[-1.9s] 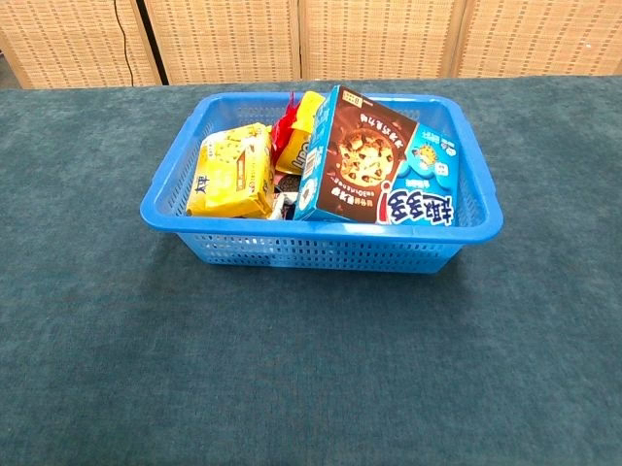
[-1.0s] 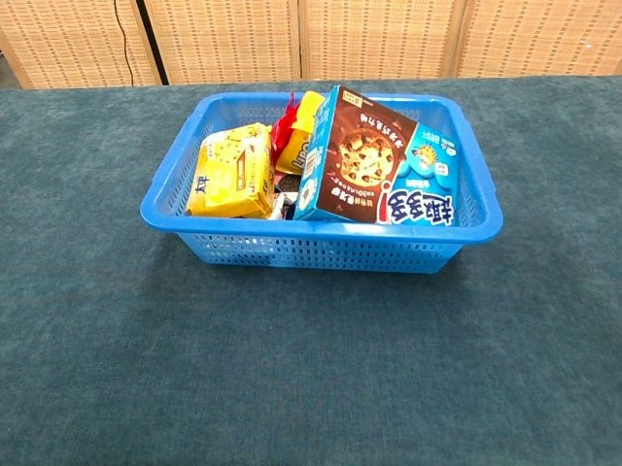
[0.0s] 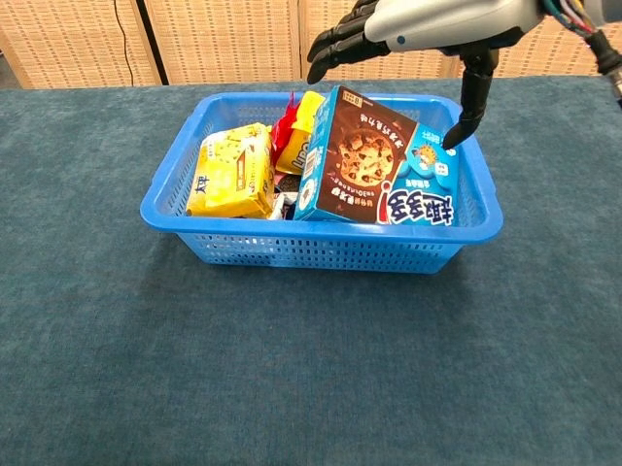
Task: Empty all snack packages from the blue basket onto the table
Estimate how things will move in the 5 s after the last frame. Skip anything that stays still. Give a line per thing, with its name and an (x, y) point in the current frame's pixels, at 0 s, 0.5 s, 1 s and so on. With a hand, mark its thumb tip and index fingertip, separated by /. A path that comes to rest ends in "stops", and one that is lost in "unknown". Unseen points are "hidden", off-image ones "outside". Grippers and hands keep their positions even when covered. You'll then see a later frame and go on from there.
blue and brown cookie box: (374, 163) (374, 163) (371, 163) (358, 155) (350, 109) (374, 12) (443, 18) (468, 37) (469, 67) (466, 75) (466, 75)
blue plastic basket: (322, 180) (322, 180) (322, 180) (313, 180) (310, 178) stops
right robot hand: (446, 147)/(311, 60) (413, 162)/(301, 83) (386, 173)/(280, 113) (362, 173)/(277, 118) (386, 80)/(306, 39) outside outside (496, 45)/(466, 5) outside outside outside

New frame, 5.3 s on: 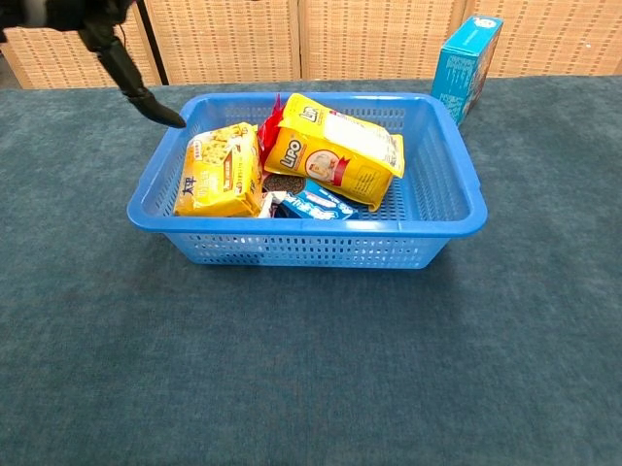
yellow and red Lipo bag: (331, 149) (331, 149) (331, 149) (330, 155) (321, 34) (112, 17) (117, 136) stops
yellow cracker pack: (221, 173) (221, 173) (221, 173) (218, 178) (218, 178) (218, 178) (218, 178) (218, 178) (218, 178) (216, 180) (218, 160)
left robot hand: (184, 125)/(260, 0) (279, 165)/(334, 73) (309, 181)/(355, 97) (307, 172)/(337, 116) (295, 53)/(316, 0) (97, 32)/(112, 0) (101, 101)/(129, 3) (154, 151)/(229, 48) (205, 177)/(274, 91) (231, 193)/(291, 116) (239, 169)/(267, 107)

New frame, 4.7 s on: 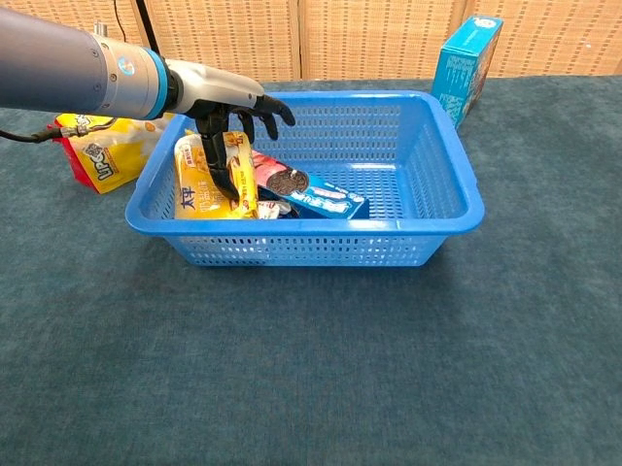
yellow cracker pack: (216, 182) (219, 145) (158, 86) (82, 117) (113, 173) (130, 180) stops
blue and pink Oreo box: (291, 188) (284, 184) (281, 183) (281, 183) (281, 183) (281, 183) (281, 183) (281, 183) (278, 186) (258, 84) (99, 74)
left robot hand: (236, 198)/(293, 123) (240, 150)/(250, 96) (179, 79)/(169, 34) (93, 98)/(114, 47) (68, 105)/(96, 19) (169, 118)/(228, 16) (257, 178)/(325, 92) (276, 208)/(348, 138) (288, 212)/(334, 170) (279, 106)/(299, 49) (121, 93)/(135, 23)

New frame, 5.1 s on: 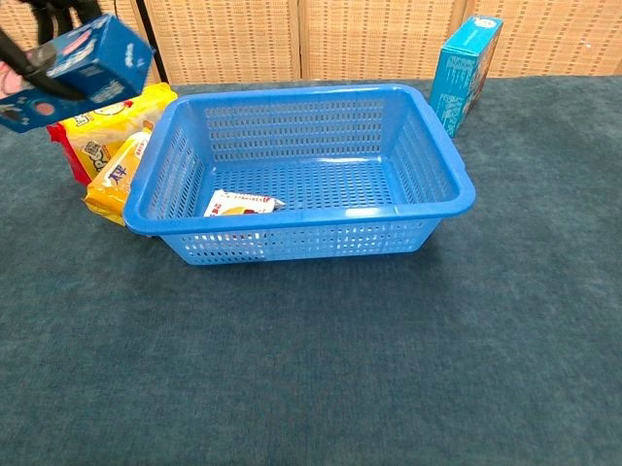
yellow cracker pack: (129, 181) (129, 181) (129, 181) (129, 181) (129, 181) (126, 199) stops
blue and pink Oreo box: (60, 78) (5, 175) (29, 228) stops
small white pastry packet: (239, 215) (239, 215) (239, 215) (239, 215) (239, 215) (239, 217) (233, 208) (233, 209) (241, 205) (242, 164) (114, 71)
left robot hand: (83, 96)/(95, 24) (0, 199)/(15, 150) (17, 165)/(90, 31) (165, 160)/(253, 60) (221, 219)/(314, 155) (231, 227)/(317, 177) (236, 227)/(318, 183) (259, 217)/(259, 194) (251, 199)/(246, 182) (254, 144)/(240, 126) (127, 39)/(106, 23)

